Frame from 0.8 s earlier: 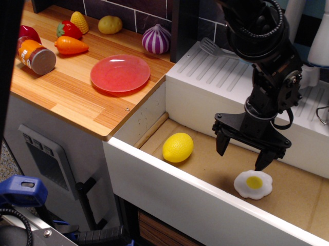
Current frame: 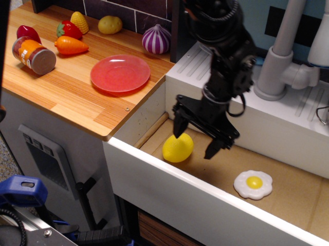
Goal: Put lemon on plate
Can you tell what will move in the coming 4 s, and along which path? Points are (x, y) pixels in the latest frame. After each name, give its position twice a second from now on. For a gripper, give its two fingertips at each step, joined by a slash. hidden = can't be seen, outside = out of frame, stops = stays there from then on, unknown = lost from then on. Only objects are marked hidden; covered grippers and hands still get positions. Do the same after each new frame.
yellow lemon: (178, 148) (178, 148) (178, 148) (177, 146) (172, 138) (157, 95) (123, 52) (123, 56) (121, 62)
black robot gripper: (177, 137)/(207, 158) (167, 127)/(196, 147) (169, 129)/(195, 147) (164, 138)/(190, 157) (156, 136)/(184, 154) (139, 95)/(167, 117) (108, 49)/(131, 75) (110, 52)/(131, 76) (109, 55)/(129, 77)

